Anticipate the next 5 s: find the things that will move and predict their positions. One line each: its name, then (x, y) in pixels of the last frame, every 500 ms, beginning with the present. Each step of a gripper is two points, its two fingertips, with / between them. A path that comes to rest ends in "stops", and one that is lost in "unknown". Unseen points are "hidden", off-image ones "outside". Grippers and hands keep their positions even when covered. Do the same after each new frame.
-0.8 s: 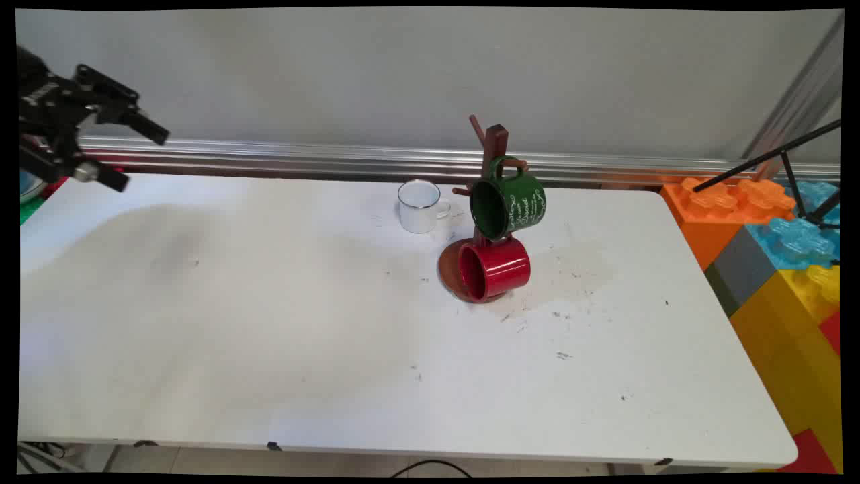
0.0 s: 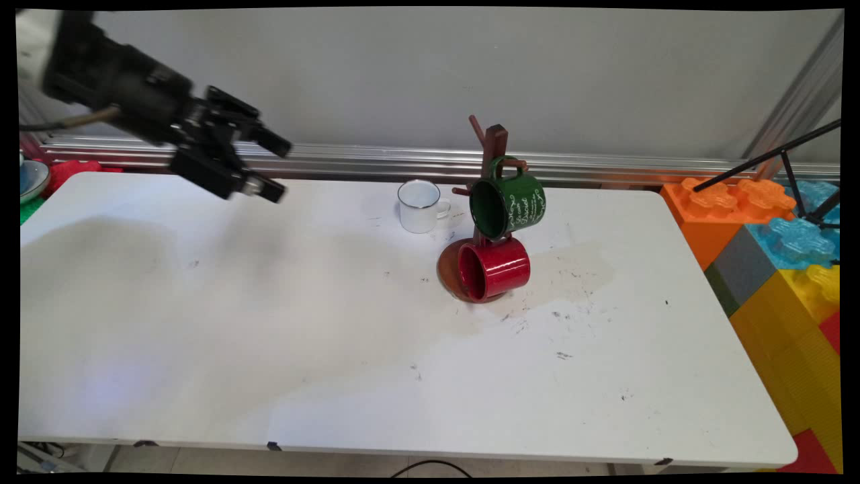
green mug with white pattern: (508, 203) (508, 203) (508, 203) (508, 203) (508, 203) (509, 203) (520, 200) (531, 200) (529, 205) (502, 216) (455, 219)
black robot gripper: (282, 195)/(288, 149) (363, 207)/(355, 166) (445, 219)/(422, 183) (490, 234)/(466, 197) (524, 237)/(497, 201) (541, 237)/(516, 203) (540, 221)/(533, 211) (550, 219)/(544, 211) (549, 226)/(542, 217) (515, 240)/(512, 230) (462, 245)/(461, 235)

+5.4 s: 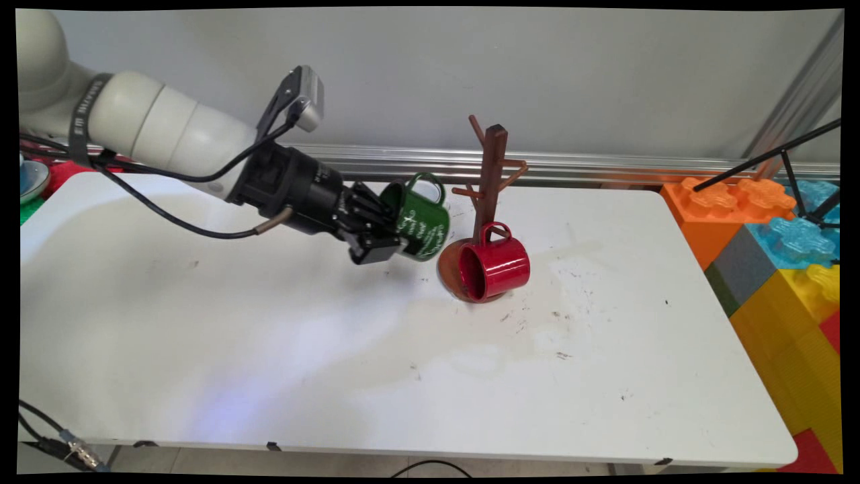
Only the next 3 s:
green mug with white pattern: (414, 221) (375, 223) (348, 225) (343, 231) (345, 240) (347, 249) (348, 257)
black robot gripper: (417, 247)/(417, 238) (374, 250)/(376, 240) (346, 252)/(348, 244) (341, 257)/(344, 249) (342, 264)/(345, 256) (344, 271)/(347, 262) (343, 278)/(347, 266)

